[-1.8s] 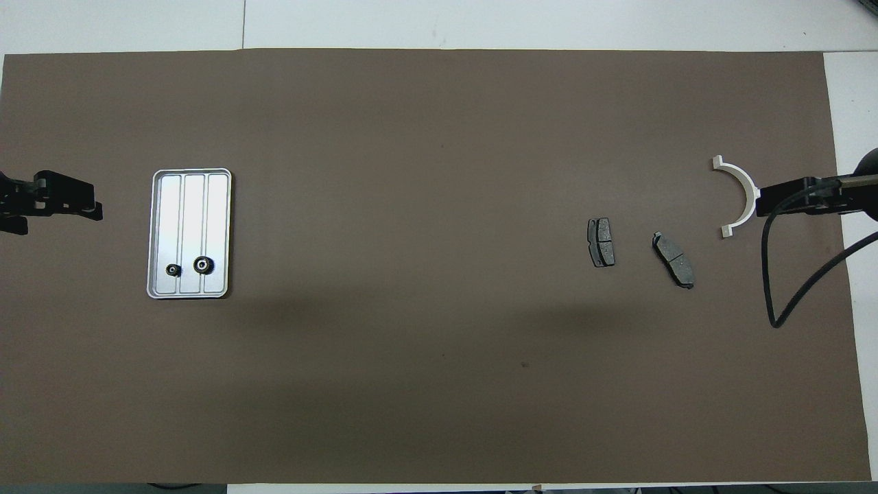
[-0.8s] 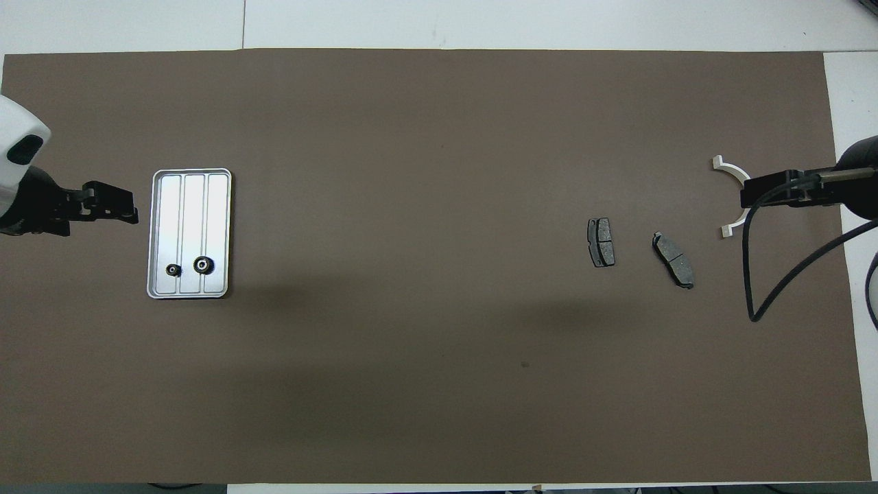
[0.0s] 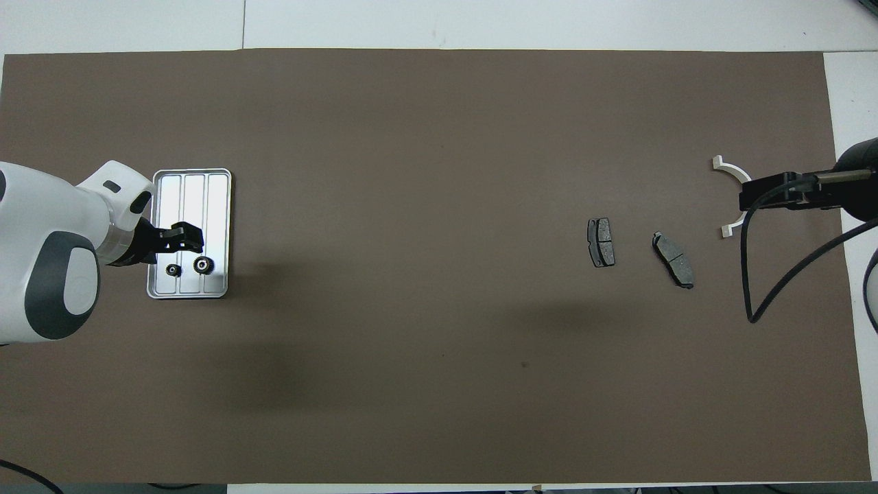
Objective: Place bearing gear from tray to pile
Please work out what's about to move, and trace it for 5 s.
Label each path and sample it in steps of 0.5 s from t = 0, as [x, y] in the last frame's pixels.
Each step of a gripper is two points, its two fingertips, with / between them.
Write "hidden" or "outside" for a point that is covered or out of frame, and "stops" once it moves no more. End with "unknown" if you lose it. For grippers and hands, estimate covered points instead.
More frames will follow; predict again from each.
large black bearing gear: [203, 265] [203, 265] [203, 265] [203, 265] [203, 265] [203, 264] [214, 253] [236, 228] hidden hidden hidden
robot's left gripper: [196, 244]/[153, 255] [211, 246]/[172, 256] [217, 254]/[183, 263] [218, 257]/[184, 266] [219, 261]/[185, 269] [215, 263]/[193, 268] [209, 256]/[192, 260] [282, 223]/[264, 231] [405, 225]/[389, 234] [449, 233]/[434, 242] [448, 230]/[426, 244]
robot's right gripper: [823, 199]/[747, 201] [815, 203]/[740, 202] [811, 206]/[737, 205] [811, 206]/[737, 205] [812, 206]/[738, 205] [809, 206]/[735, 205] [811, 206]/[737, 205] [803, 196]/[730, 195] [796, 199]/[725, 200] stops

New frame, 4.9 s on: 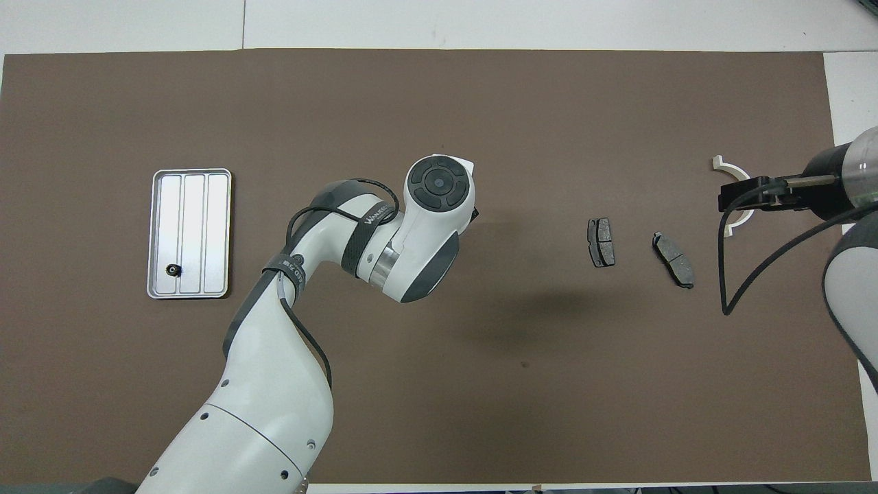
robot's left gripper: [447, 231]/[432, 240] [435, 212]/[395, 239] [350, 213]/[303, 238] [237, 230]/[186, 245] [198, 241]/[157, 247] [194, 260]/[158, 262] [192, 270]/[157, 272] [193, 271]/[158, 274] [191, 273]/[161, 275] [188, 273]/[164, 274] [182, 273]/[171, 273]
robot's right gripper: [795, 201]/[725, 202] [792, 194]/[724, 199] [756, 174]/[691, 176] [626, 160]/[571, 160] [515, 202]/[465, 198] [483, 223]/[434, 220] [466, 235]/[417, 234] stops

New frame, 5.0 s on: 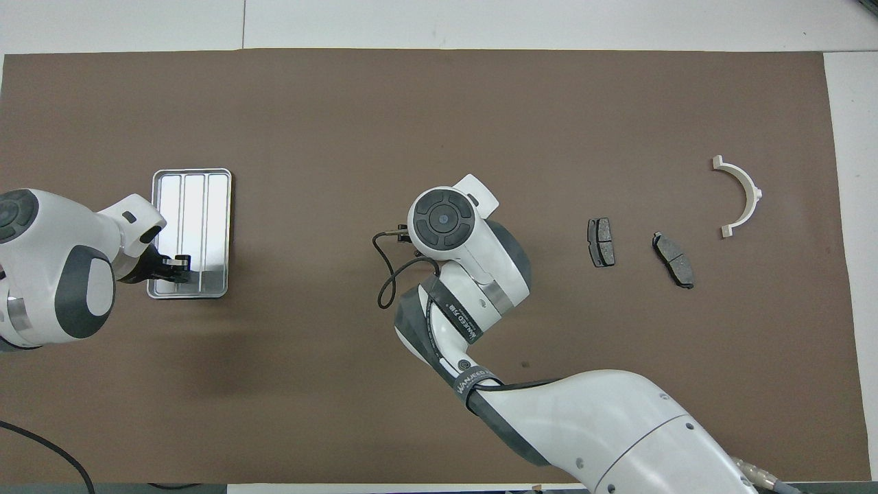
large black bearing gear: hidden hidden hidden hidden hidden hidden [694, 167] [686, 175] [682, 178] [678, 179] [675, 180]
small black bearing gear: [176, 272] [170, 254] [200, 235] [251, 221] hidden hidden hidden hidden hidden [431, 251] [431, 251]
robot's left gripper: [182, 273]/[171, 273] [176, 254]/[164, 255] [204, 235]/[192, 238] [277, 225]/[266, 230] [416, 225]/[405, 231] [443, 238]/[433, 243] [440, 249]/[430, 255] [442, 250]/[425, 259] [439, 233]/[397, 258] [306, 178]/[258, 212] [184, 180]/[127, 212]
robot's right gripper: [465, 235]/[419, 235] [464, 239]/[422, 238] [451, 234]/[434, 234] [536, 155]/[517, 157] [744, 124]/[722, 131] [744, 156]/[725, 163] [709, 171]/[691, 177] [699, 180]/[681, 186] [695, 181]/[678, 186] [691, 180]/[674, 185] [704, 175]/[663, 189]

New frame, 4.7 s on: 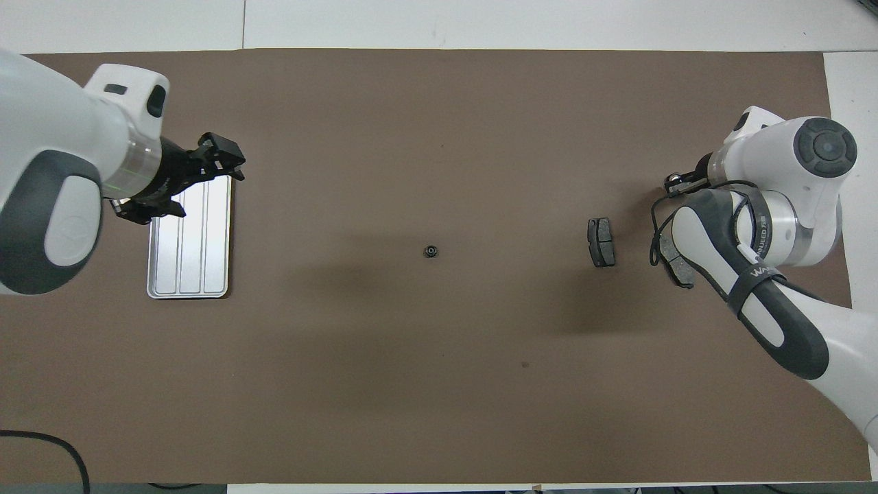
robot's left gripper: [233, 173]/[180, 207] [160, 192]/[98, 220] [110, 219]/[45, 241] [116, 221]/[51, 242] [123, 222]/[58, 242] [124, 222]/[59, 242] [123, 222]/[58, 242] [118, 220]/[52, 240] [111, 214]/[43, 234] [111, 214]/[44, 235] [105, 218]/[35, 234]
robot's right gripper: [692, 179]/[671, 186] [709, 169]/[662, 183] [711, 144]/[657, 155] [587, 168]/[527, 176] [487, 205]/[431, 209] [448, 218]/[398, 223] [461, 221]/[413, 225] [462, 235]/[415, 240] [451, 239]/[404, 243] [448, 241]/[406, 245] [441, 244]/[416, 246]

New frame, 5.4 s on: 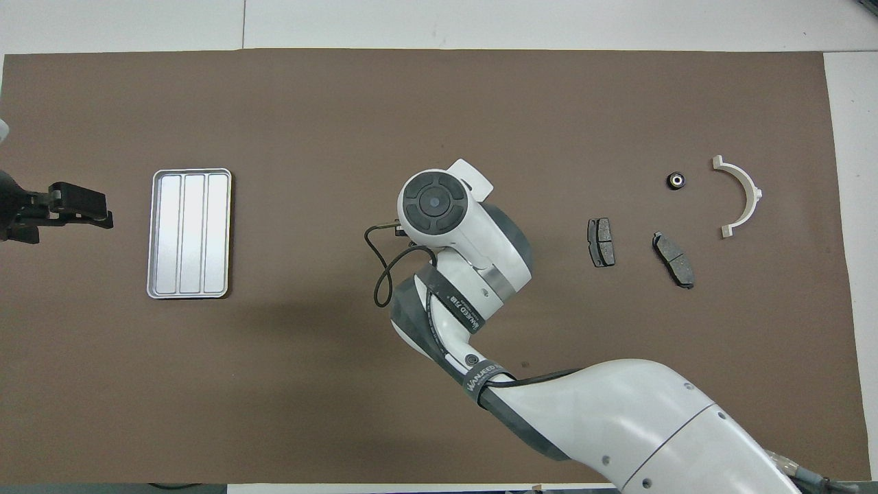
robot's right gripper: [442, 229]/[431, 230] [578, 145]/[565, 148] [663, 138]/[652, 143] [631, 162]/[621, 167] [630, 180]/[620, 185] [633, 185]/[621, 189] [644, 170]/[608, 183] [735, 110]/[672, 126] [877, 154]/[791, 163] outside/[862, 225] outside/[872, 231]

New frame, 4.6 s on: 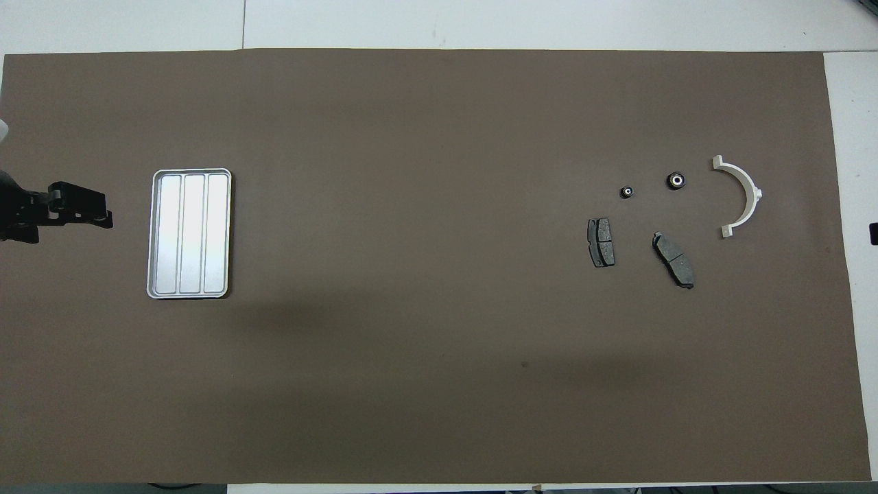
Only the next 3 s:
robot's right gripper: outside outside/[858, 235] outside/[838, 242] outside/[825, 242] outside/[798, 246] outside/[803, 245] [873, 233]/[794, 245]

